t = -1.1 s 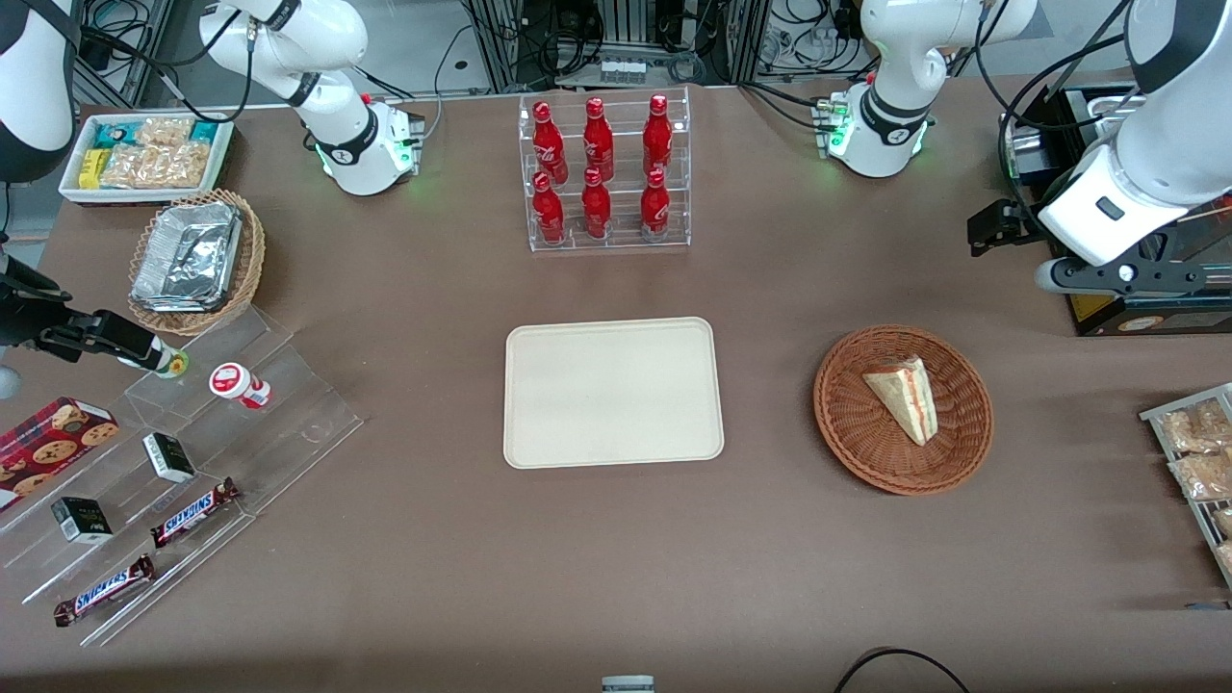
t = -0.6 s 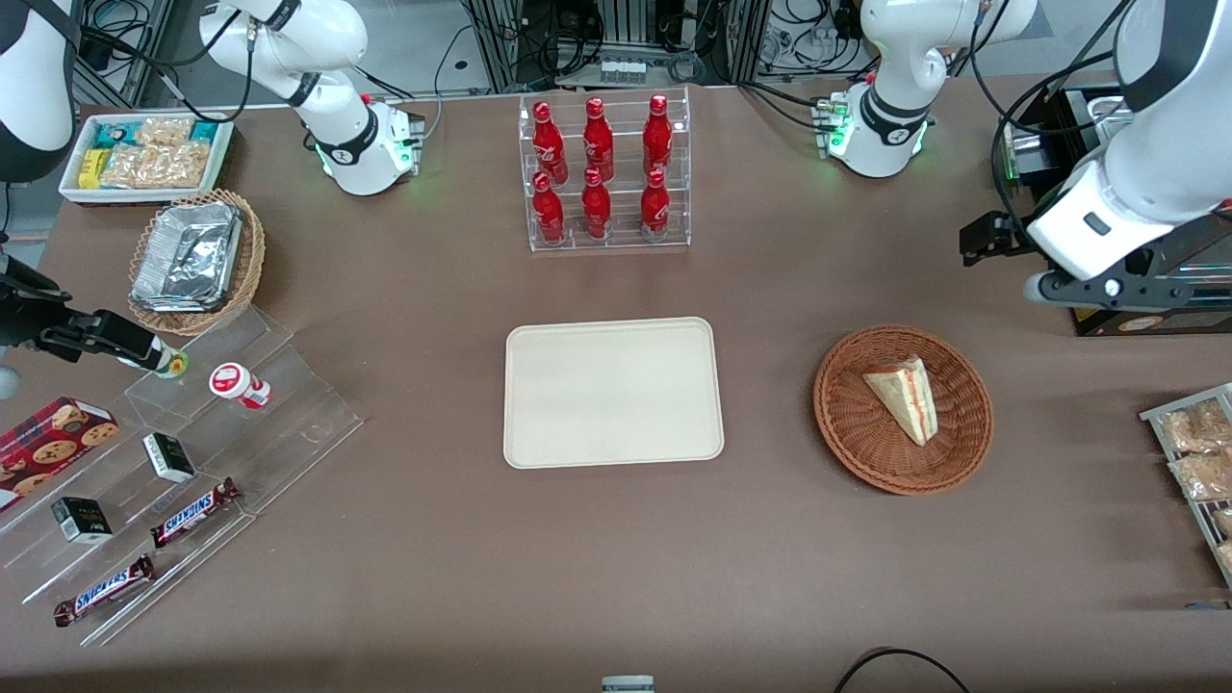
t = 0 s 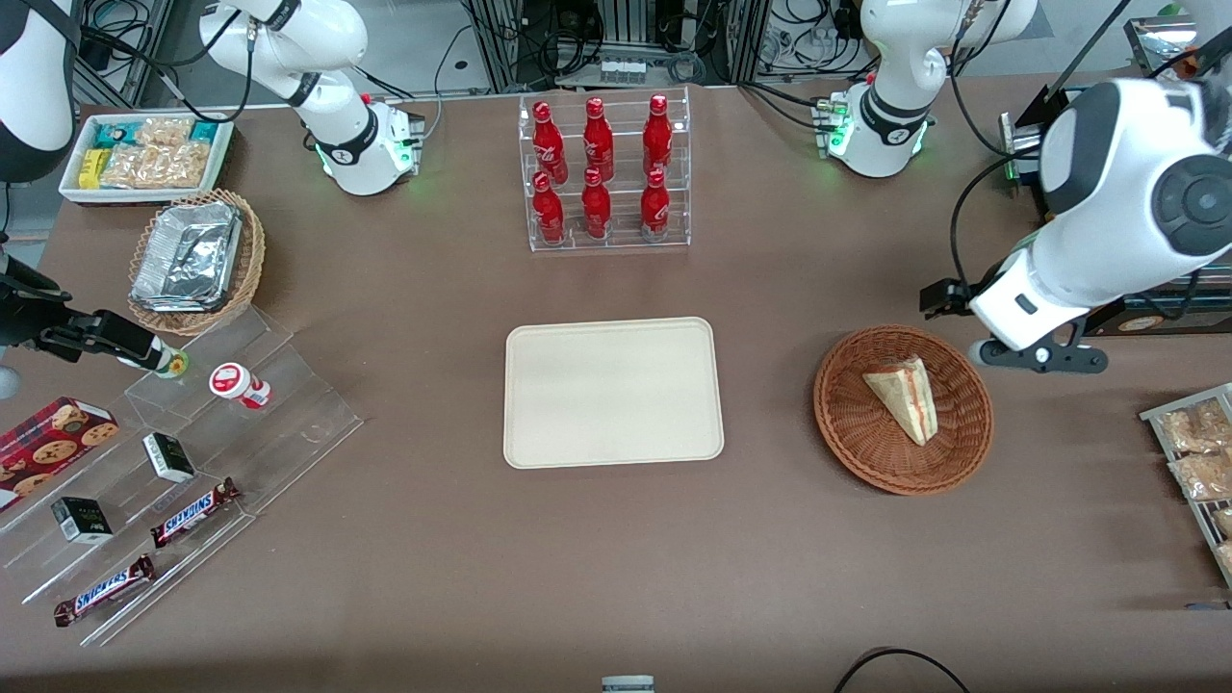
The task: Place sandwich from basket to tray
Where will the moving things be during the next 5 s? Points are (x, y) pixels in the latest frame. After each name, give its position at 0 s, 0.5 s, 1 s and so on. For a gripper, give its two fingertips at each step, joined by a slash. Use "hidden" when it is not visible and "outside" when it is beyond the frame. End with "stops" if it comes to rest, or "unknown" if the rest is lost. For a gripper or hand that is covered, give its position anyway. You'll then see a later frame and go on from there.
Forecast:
triangular sandwich: (905, 398) (905, 398) (905, 398) (905, 398) (905, 398) (905, 398) (905, 398) (905, 398) (911, 402) (886, 409) (788, 410)
gripper: (929, 315)/(998, 320) (907, 342)/(970, 347) (899, 357)/(958, 360) (900, 370)/(955, 362) (899, 383)/(946, 363) (898, 386)/(942, 361) (897, 395)/(937, 369) (892, 394)/(925, 370) (905, 389)/(918, 379) (892, 391)/(902, 387) (782, 387)/(792, 385)

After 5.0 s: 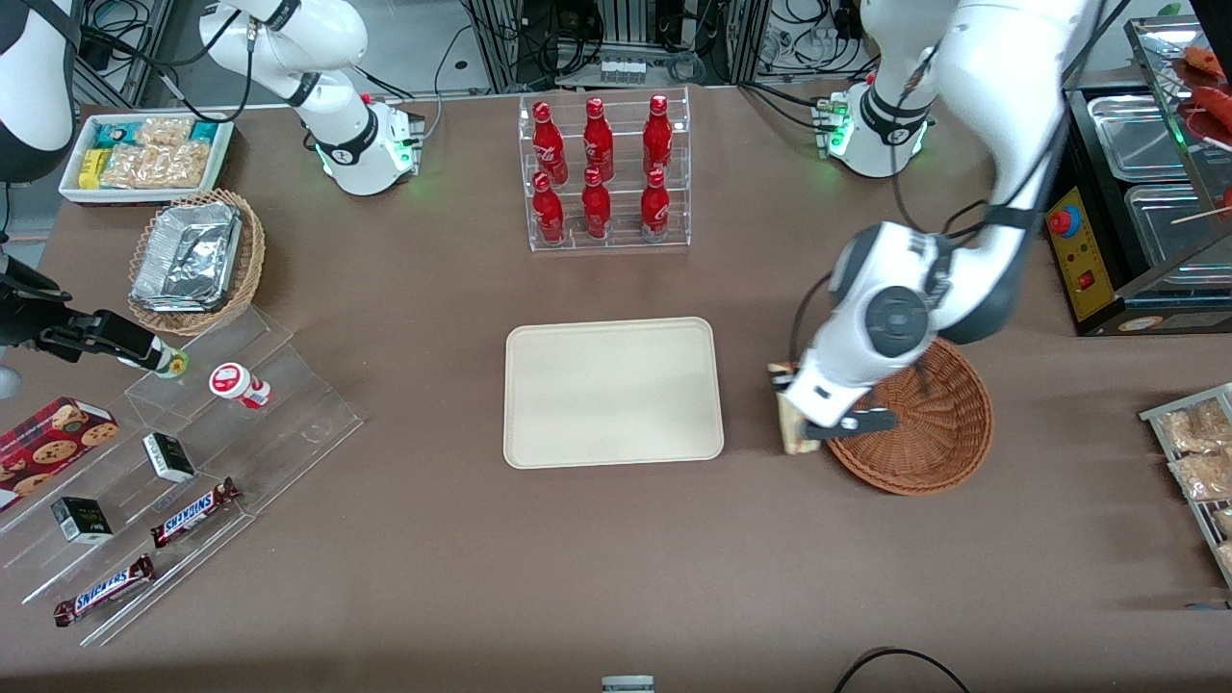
triangular sandwich: (797, 410) (692, 405) (642, 393) (626, 388) stops
gripper: (791, 388)/(802, 387) (692, 380)/(702, 379) (638, 367)/(648, 366) (618, 362)/(627, 360) (619, 369)/(628, 367) (607, 374)/(635, 366) (590, 376)/(641, 364) (591, 374)/(644, 361) (646, 373)/(705, 364) (730, 369)/(794, 367) (829, 341)/(896, 347)

